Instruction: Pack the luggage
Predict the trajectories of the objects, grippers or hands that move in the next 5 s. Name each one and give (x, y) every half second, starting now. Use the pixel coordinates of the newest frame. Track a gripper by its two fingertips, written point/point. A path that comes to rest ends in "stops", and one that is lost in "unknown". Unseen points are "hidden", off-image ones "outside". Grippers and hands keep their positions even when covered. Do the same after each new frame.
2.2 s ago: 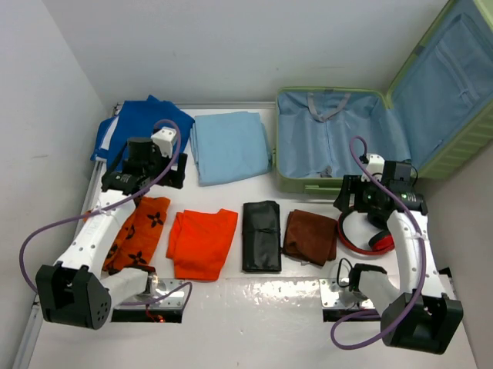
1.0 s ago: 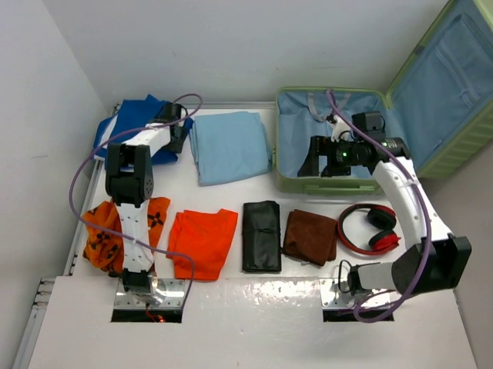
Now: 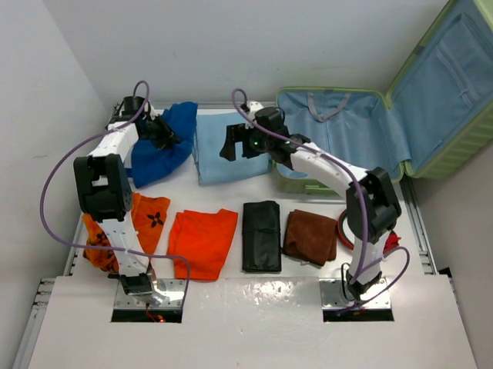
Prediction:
dark blue garment with white trim: (157, 145) (165, 148) (171, 148) (176, 145) (184, 146) (244, 127) (306, 121) (334, 130) (335, 131) (338, 133) (339, 133)
robot's left gripper: (182, 143)/(183, 142) (193, 140)/(194, 138) (200, 130)/(200, 128) (202, 133)/(202, 131) (175, 117)/(177, 99) (160, 124)/(166, 110) (160, 129)/(167, 117) (159, 130)/(167, 118) (161, 133)/(173, 122) (163, 131)/(179, 123) (186, 133)/(207, 133)
robot's right gripper: (221, 153)/(243, 148) (199, 152)/(218, 147) (190, 154)/(208, 147) (193, 144)/(207, 140) (203, 141)/(211, 138) (271, 105)/(279, 106) (338, 119)/(345, 124) (364, 134)/(370, 141) (368, 129)/(383, 143) (384, 107)/(386, 108) (363, 130)/(366, 130)

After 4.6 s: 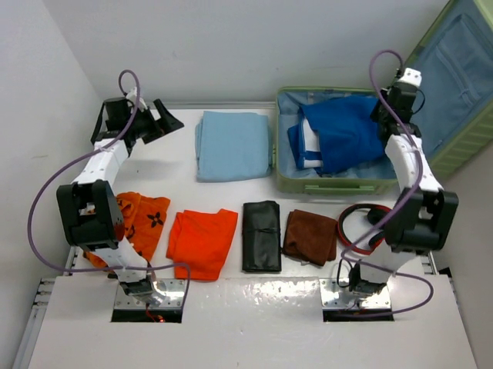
light blue folded cloth: (233, 147) (233, 147) (233, 147) (215, 149) (203, 153) (200, 156) (200, 156) (201, 157) (206, 149) (238, 124) (305, 111)
robot's left gripper: (166, 132)/(183, 124) (191, 136)/(214, 138) (206, 146)/(227, 149) (182, 157)/(199, 155) (163, 172)/(183, 167) (146, 165)/(166, 156) (155, 165)/(172, 156) (177, 160)/(177, 160) (186, 153)/(186, 153) (206, 120)/(206, 120) (289, 110)/(289, 110)
robot's right gripper: (380, 109)/(380, 109) (360, 129)/(366, 130) (309, 100)/(327, 96) (277, 121)/(292, 115) (236, 130)/(250, 128) (229, 146)/(249, 149) (223, 145)/(242, 149) (220, 154)/(221, 154) (222, 147)/(224, 146) (240, 110)/(243, 109) (327, 99)/(330, 99)

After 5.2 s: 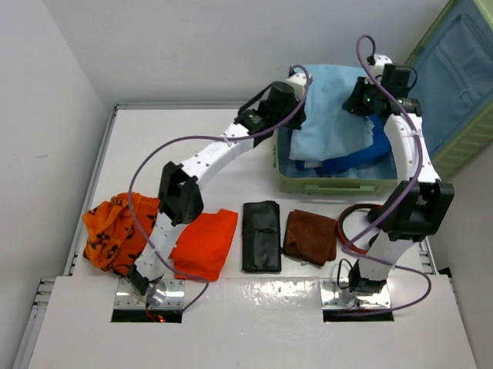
light blue folded cloth: (331, 114) (349, 128) stops
black leather pouch: (261, 237) (261, 237) (261, 237) (261, 237) (261, 237) (261, 237) (264, 237) (266, 219) (261, 218) (281, 147) (307, 127)
robot's left gripper: (304, 117)/(304, 117) (305, 134)/(323, 143) (277, 122)/(297, 128) (227, 132)/(245, 141) (246, 193)/(251, 209) (255, 203)/(258, 211) (255, 207)/(255, 207) (258, 190)/(258, 190) (254, 188)/(254, 188) (232, 145)/(236, 149) (219, 148)/(223, 151)
robot's right gripper: (349, 104)/(352, 105) (369, 122)/(372, 122) (373, 121)/(377, 121) (376, 89)/(396, 89) (333, 155)/(345, 154) (329, 174)/(340, 173) (319, 188)/(331, 188) (286, 208)/(297, 200) (271, 215)/(272, 212) (283, 143)/(284, 142) (324, 109)/(325, 110)

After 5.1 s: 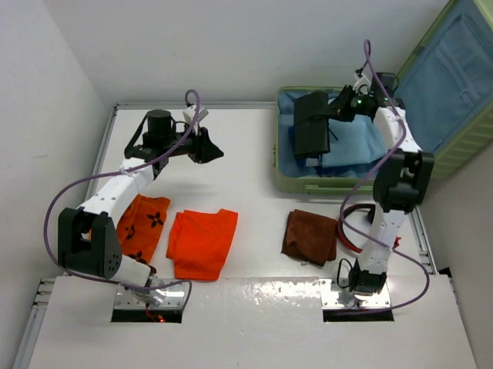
black leather pouch: (311, 125) (294, 123) (294, 130) stops
plain red-orange cloth: (201, 243) (201, 243) (201, 243) (201, 243) (201, 243) (205, 233) (213, 213) (212, 213) (211, 214) (230, 189) (281, 144)
robot's left gripper: (218, 148)/(222, 152) (214, 151)/(222, 155) (198, 156)/(217, 162) (199, 193)/(213, 206) (203, 207)/(206, 224) (214, 208)/(214, 208) (205, 174)/(212, 183) (190, 172)/(201, 178) (196, 198)/(206, 200) (186, 186)/(196, 188) (185, 182)/(195, 184)
robot's right gripper: (320, 113)/(321, 113) (301, 111)/(303, 112) (292, 106)/(309, 111) (292, 138)/(309, 131) (289, 199)/(304, 192) (279, 192)/(295, 190) (241, 187)/(260, 189) (230, 208)/(251, 214) (210, 203)/(228, 209) (233, 185)/(234, 185) (291, 144)/(292, 144)

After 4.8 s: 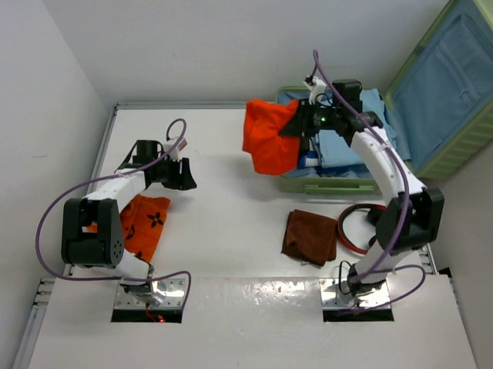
plain red-orange cloth: (273, 136) (298, 163) (302, 158) stops
orange towel with black flower pattern: (126, 232) (126, 232) (126, 232) (126, 232) (126, 232) (127, 231) (129, 230) (140, 229) (145, 229) (156, 219) (181, 190)
robot's left gripper: (185, 182)/(195, 184) (185, 182)/(195, 184) (184, 181)/(194, 183) (168, 173)/(190, 177) (117, 186)/(143, 189) (73, 217)/(102, 213) (107, 220)/(107, 220) (132, 228)/(148, 236) (142, 224)/(160, 237) (152, 227)/(156, 230) (190, 175)/(192, 176)
robot's right gripper: (280, 133)/(281, 133) (311, 169)/(312, 169) (317, 161)/(318, 160) (301, 158)/(318, 151) (304, 125)/(327, 114) (276, 172)/(291, 167) (261, 187)/(274, 185) (244, 196)/(258, 196) (243, 193)/(257, 193) (252, 190)/(267, 188) (271, 176)/(287, 174)

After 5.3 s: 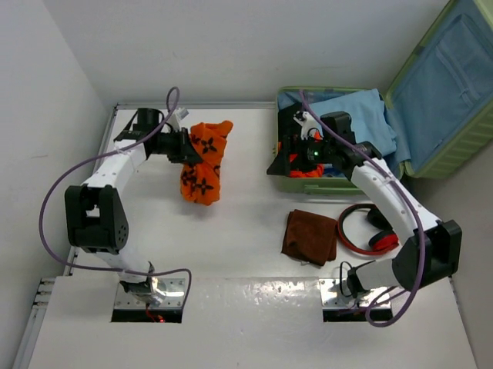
orange towel with black flower pattern: (203, 161) (221, 147) (228, 142) (228, 137) (230, 134) (260, 114) (305, 98) (309, 108) (303, 116) stops
robot's left gripper: (201, 159)/(202, 159) (218, 144)/(219, 143) (225, 135)/(225, 134) (228, 134)/(228, 133) (229, 132)/(230, 132) (226, 126)/(232, 110) (211, 114)/(219, 99) (202, 124)/(210, 108) (201, 131)/(211, 115) (201, 132)/(211, 117) (197, 131)/(207, 116)
robot's right gripper: (267, 171)/(286, 168) (244, 162)/(266, 152) (224, 166)/(245, 153) (225, 164)/(242, 154) (230, 151)/(252, 143) (257, 136)/(260, 135) (327, 99)/(330, 98) (327, 114)/(330, 113) (307, 125)/(313, 118) (298, 111)/(315, 100) (284, 95)/(292, 95)

